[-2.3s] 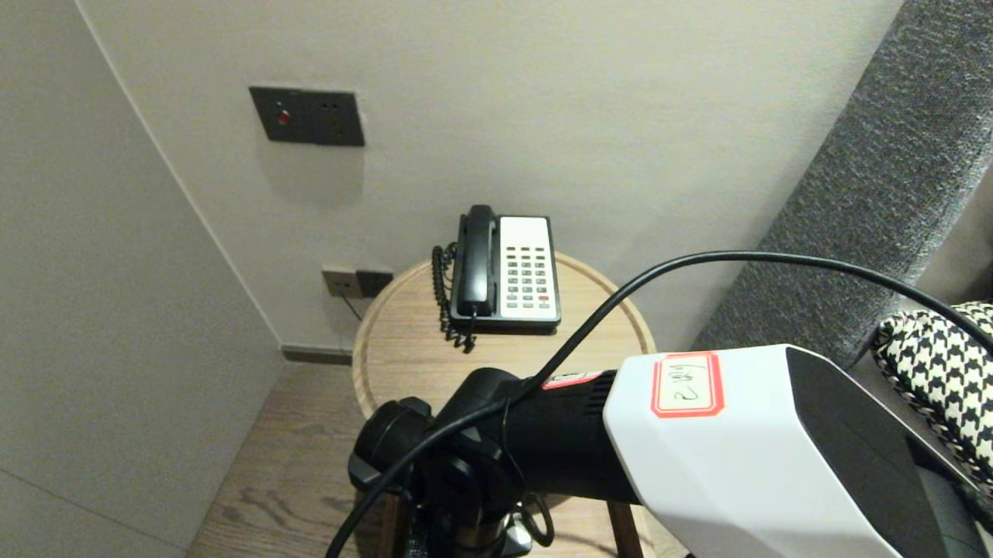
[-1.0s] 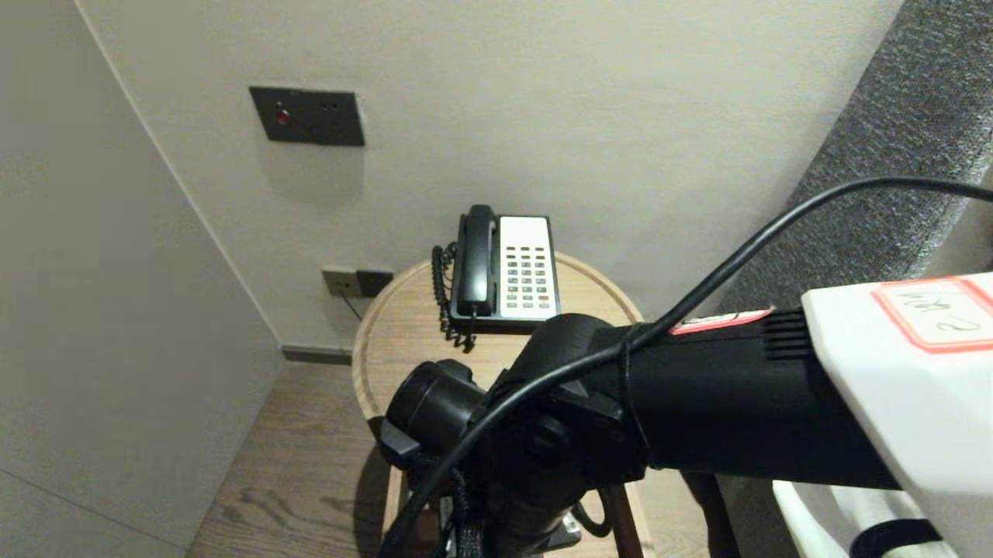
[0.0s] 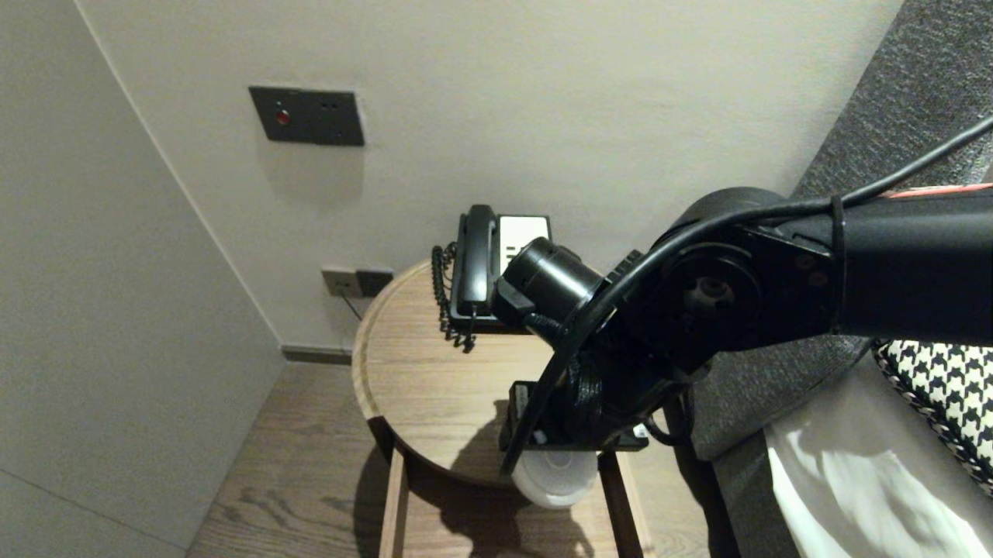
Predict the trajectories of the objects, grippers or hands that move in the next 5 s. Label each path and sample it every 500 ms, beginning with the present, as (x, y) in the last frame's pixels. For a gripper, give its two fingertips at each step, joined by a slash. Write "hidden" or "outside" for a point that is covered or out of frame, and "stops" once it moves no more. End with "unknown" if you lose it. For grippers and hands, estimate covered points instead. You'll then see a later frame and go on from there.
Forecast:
white round container: (555, 470) (581, 400) (593, 375) stops
robot's right gripper: (509, 445)/(581, 443) (544, 373)/(608, 379) (560, 358)/(620, 364) (559, 361)/(618, 366) (555, 360)/(624, 366) (560, 340)/(638, 348) (623, 296)/(687, 307) (763, 389)/(767, 389) outside outside outside

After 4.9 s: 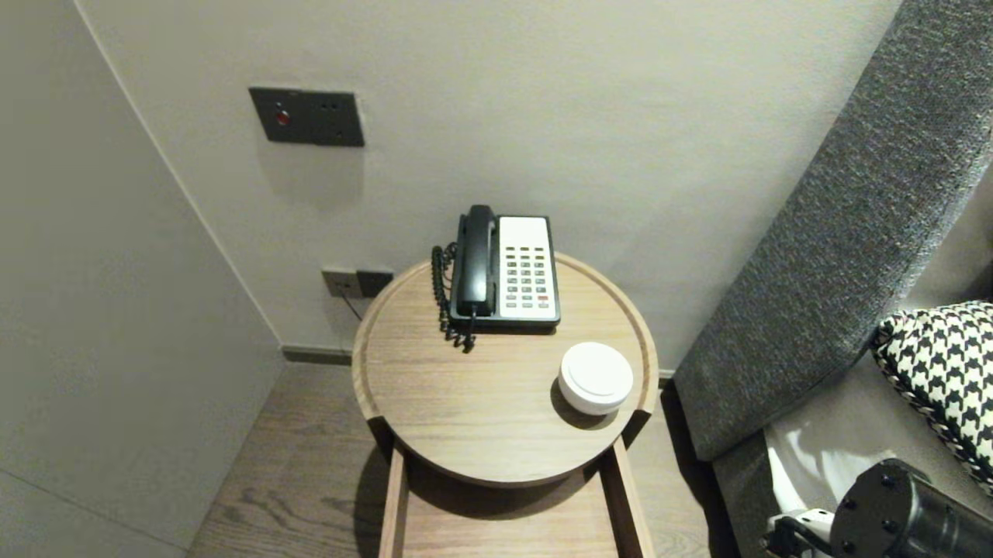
curved wooden drawer: (511, 535) (511, 535) (511, 535) (511, 535) (511, 524) (508, 490) (507, 459) (505, 439) stops
robot's right gripper: outside outside outside outside outside (644, 532)/(647, 531) (629, 492)/(632, 491) (621, 467)/(624, 467) (620, 456)/(623, 456) (629, 466)/(632, 466) (685, 482)/(687, 481)

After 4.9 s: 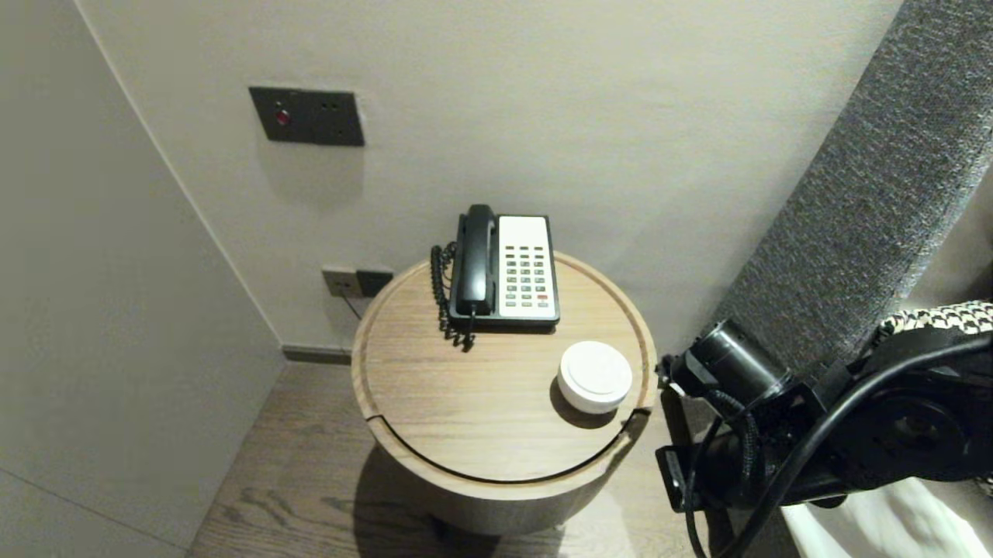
robot's right gripper: (675, 482)/(677, 481) (764, 467)/(767, 467) (872, 428)/(875, 429) (940, 312)/(944, 312) outside outside outside outside outside outside outside

